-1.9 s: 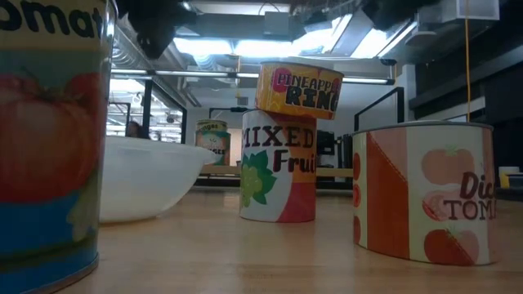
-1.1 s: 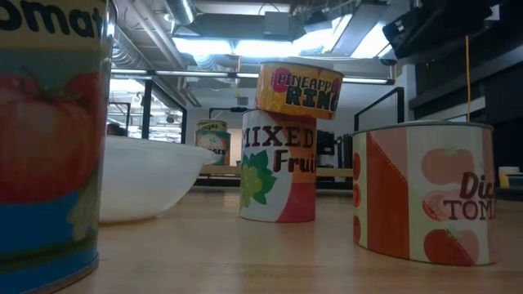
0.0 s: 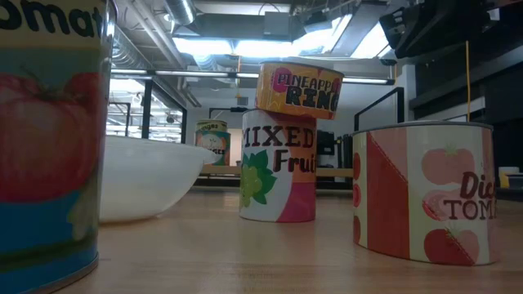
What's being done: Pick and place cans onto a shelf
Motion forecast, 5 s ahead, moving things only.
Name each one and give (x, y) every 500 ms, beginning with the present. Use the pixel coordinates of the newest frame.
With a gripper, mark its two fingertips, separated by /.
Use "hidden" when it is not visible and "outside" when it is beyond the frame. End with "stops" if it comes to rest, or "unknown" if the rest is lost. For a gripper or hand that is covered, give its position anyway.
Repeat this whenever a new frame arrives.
blue tomatoes can: (29, 137) (29, 137) (29, 137) (25, 137) (29, 137) (33, 136) (94, 78) (127, 37) (149, 59) (170, 77) (197, 94)
robot's left gripper: outside outside (67, 13)/outside (59, 38)/(95, 13) (59, 51)/(80, 38) (66, 49)/(67, 49) outside outside outside (166, 23)/(166, 23) (203, 55)/(203, 55)

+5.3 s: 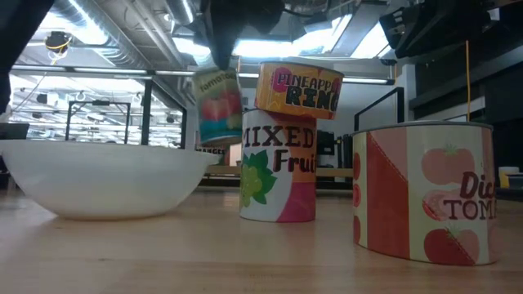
blue tomatoes can: (219, 108) (247, 114) (256, 124) (256, 132) (259, 136) (254, 140) (248, 142) (245, 143) (247, 143) (254, 144) (251, 145)
robot's left gripper: (220, 70)/(220, 70) (244, 83)/(244, 83) (250, 94)/(250, 94) (246, 101)/(246, 101) (252, 106)/(252, 106) (247, 112)/(247, 112) (243, 114)/(243, 114) (239, 118)/(239, 118) (242, 118)/(242, 118) (249, 118)/(249, 118) (249, 118)/(250, 117)

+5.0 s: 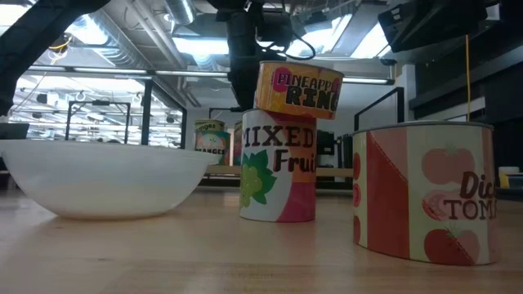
robot's left gripper: (249, 118)/(250, 117) (254, 117)/(254, 117) (253, 117)/(253, 117) (257, 124)/(258, 125) (261, 124)/(261, 124) (261, 125)/(262, 125) (262, 125)/(263, 125) (265, 124)/(270, 124) (271, 104)/(275, 103) (260, 38)/(261, 34) (214, 8)/(211, 0)
robot's right gripper: (402, 50)/(392, 52) (402, 50)/(392, 52) (402, 50)/(393, 52) (402, 50)/(393, 52) (402, 50)/(393, 52) (402, 50)/(393, 52) (402, 50)/(393, 52) (402, 50)/(393, 52) (402, 50)/(393, 52) (390, 26)/(382, 31) outside

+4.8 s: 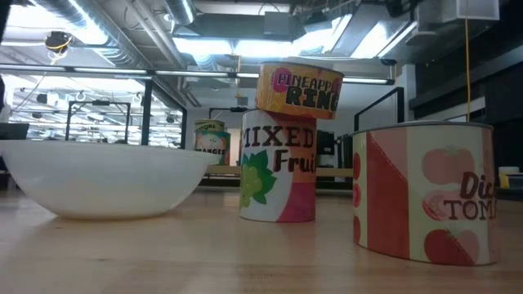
diced tomatoes can: (424, 193) (424, 193) (424, 193) (424, 193) (424, 193) (424, 193) (424, 193) (422, 193) (421, 193) (429, 185) (443, 173)
robot's left gripper: (239, 3)/outside (183, 27)/(178, 18) (150, 23)/(139, 11) outside outside stops
robot's right gripper: outside outside outside outside (496, 26)/(453, 44) (499, 97)/(459, 105) (503, 134)/(464, 137) (470, 126)/(437, 130) (469, 172)/(436, 171) (456, 173)/(452, 173) outside

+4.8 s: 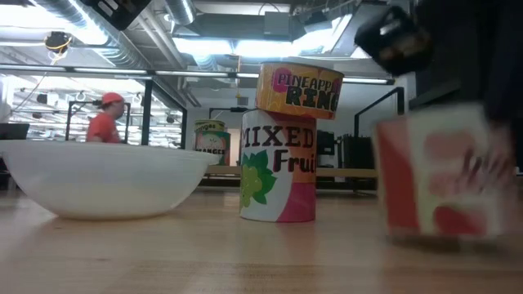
diced tomatoes can: (443, 173) hidden hidden (262, 94) (260, 131) hidden hidden hidden hidden hidden hidden
robot's left gripper: outside outside outside outside outside outside outside outside outside outside (176, 18)/(169, 10)
robot's right gripper: (467, 145)/(463, 145) outside outside (259, 79)/(258, 80) (254, 118)/(254, 119) (257, 134)/(257, 135) (256, 133)/(256, 134) (256, 133)/(255, 134) (257, 133)/(255, 134) (254, 110)/(251, 112) (254, 0)/(251, 16)

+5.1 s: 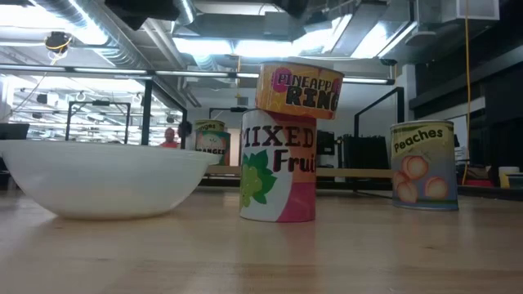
robot's left gripper: (175, 18)/(169, 10) (167, 16)/(159, 6) stops
robot's right gripper: outside outside outside outside (341, 23)/(316, 33) (345, 50)/(319, 57) (330, 74)/(308, 76) (333, 80)/(310, 82) (325, 82)/(308, 83) (318, 84)/(307, 84) (314, 84)/(311, 84)

